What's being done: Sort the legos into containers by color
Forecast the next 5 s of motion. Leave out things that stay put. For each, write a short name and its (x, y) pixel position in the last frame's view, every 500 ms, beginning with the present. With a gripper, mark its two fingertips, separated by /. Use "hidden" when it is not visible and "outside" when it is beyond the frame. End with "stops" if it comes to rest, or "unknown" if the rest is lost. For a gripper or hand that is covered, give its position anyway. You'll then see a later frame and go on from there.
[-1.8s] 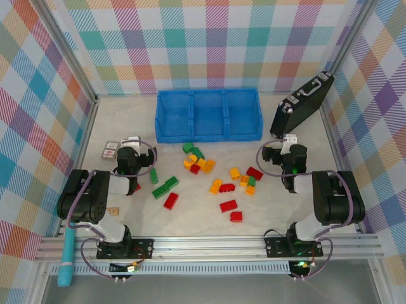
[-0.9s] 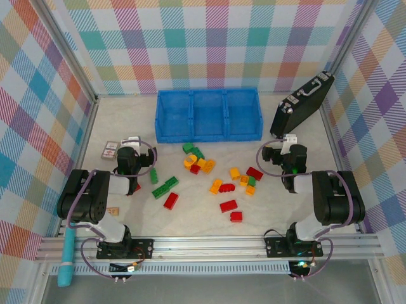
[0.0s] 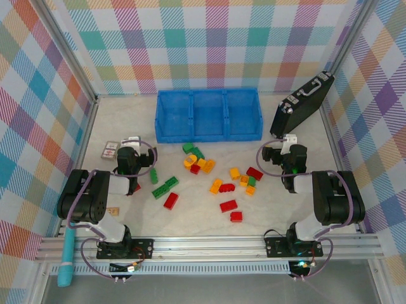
red rectangular lego brick: (254, 173) (254, 173) (254, 173) (254, 173) (254, 173) (256, 174) (258, 175) (252, 151) hidden hidden hidden
robot's left gripper: (130, 149)/(151, 148) (113, 114)/(138, 108) (120, 114)/(147, 115) (123, 122)/(149, 125) (122, 122)/(148, 126) (122, 123)/(148, 126) (123, 123)/(149, 126) stops
robot's right gripper: (267, 146)/(288, 146) (274, 133)/(294, 140) (264, 160)/(281, 175) (247, 167)/(266, 178) (247, 167)/(266, 176) (248, 170)/(266, 178) (253, 172)/(265, 177) (246, 142)/(260, 145) (241, 118)/(253, 119) (239, 118)/(253, 119) (239, 121)/(255, 123)

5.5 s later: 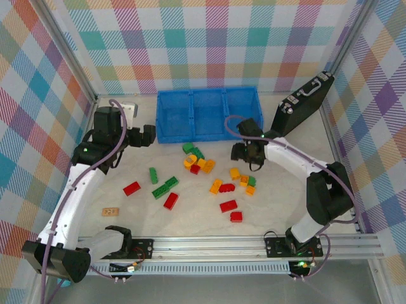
small orange lego brick: (244, 181) (244, 181) (244, 181) (244, 181) hidden hidden hidden (214, 125) stops
robot's left gripper: (125, 125)/(151, 128) (93, 117)/(122, 110) (122, 106)/(149, 110) (126, 110)/(152, 114) (125, 110)/(151, 113) (124, 110)/(150, 113) (126, 112)/(152, 114) (126, 112)/(152, 114) stops
robot's right gripper: (237, 156)/(253, 158) (234, 176)/(250, 179) (238, 178)/(252, 180) (241, 178)/(249, 180) (242, 176)/(250, 177) (223, 137)/(230, 136) (207, 120)/(214, 118) (206, 121)/(215, 118) (212, 127)/(223, 123) (245, 165)/(260, 163) (248, 180)/(266, 180)

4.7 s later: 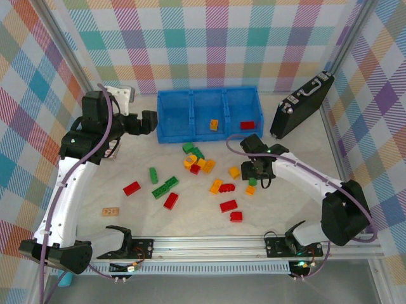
small green lego brick: (252, 181) (252, 181) (252, 181) (255, 181) (255, 168) hidden hidden hidden hidden hidden (173, 133)
robot's right gripper: (248, 174)/(264, 173) (250, 180)/(267, 181) (248, 178)/(263, 180) (251, 179)/(260, 180) (253, 176)/(261, 178) (234, 117)/(241, 117) (179, 103)/(185, 100) (166, 123)/(170, 117) (167, 130)/(172, 122) (168, 127)/(173, 119) (196, 133)/(206, 124)

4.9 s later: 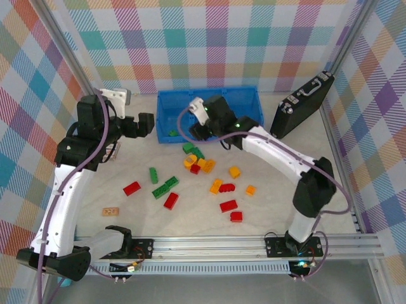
small orange lego brick: (234, 172) (234, 172) hidden hidden hidden hidden hidden (206, 129) stops
robot's right gripper: (192, 129)/(202, 120) (225, 173)/(238, 167) (229, 175)/(243, 170) (230, 174)/(241, 170) (230, 170)/(237, 168) (211, 127)/(217, 124) (202, 122)/(208, 119) (203, 126)/(210, 123) (205, 123)/(214, 119) (236, 147)/(249, 149) (249, 186)/(261, 193)

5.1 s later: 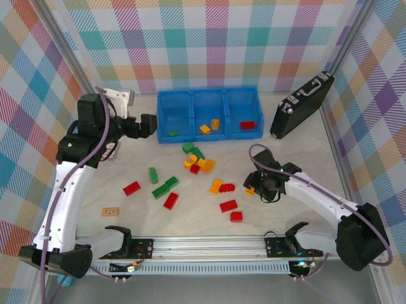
small orange lego brick: (250, 190) (250, 190) (252, 192) (254, 193) (233, 132) hidden hidden hidden (208, 120) stops
robot's right gripper: (248, 186)/(261, 193) (245, 186)/(258, 195) (248, 189)/(258, 196) (250, 192)/(257, 196) (232, 135)/(238, 137) (217, 113)/(223, 113) (205, 121)/(210, 119) (203, 121)/(211, 118) (204, 125)/(214, 120) (219, 179)/(225, 161) (233, 195)/(231, 175)

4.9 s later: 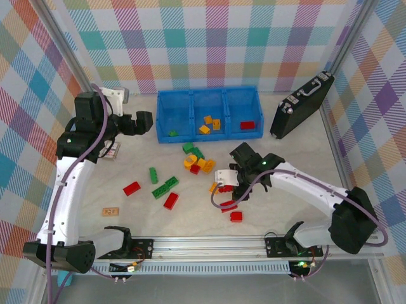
red scalloped lego brick: (226, 187) (226, 187) (226, 187) hidden hidden hidden hidden (240, 117) stops
robot's right gripper: (233, 195)/(231, 175) (230, 196)/(228, 177) (227, 196)/(225, 182) (230, 181)/(229, 176) (238, 124)/(239, 119) (245, 117)/(246, 113) (243, 116)/(245, 109) (248, 114)/(250, 105) (245, 173)/(247, 160) (251, 218)/(250, 202) (247, 222)/(246, 206)

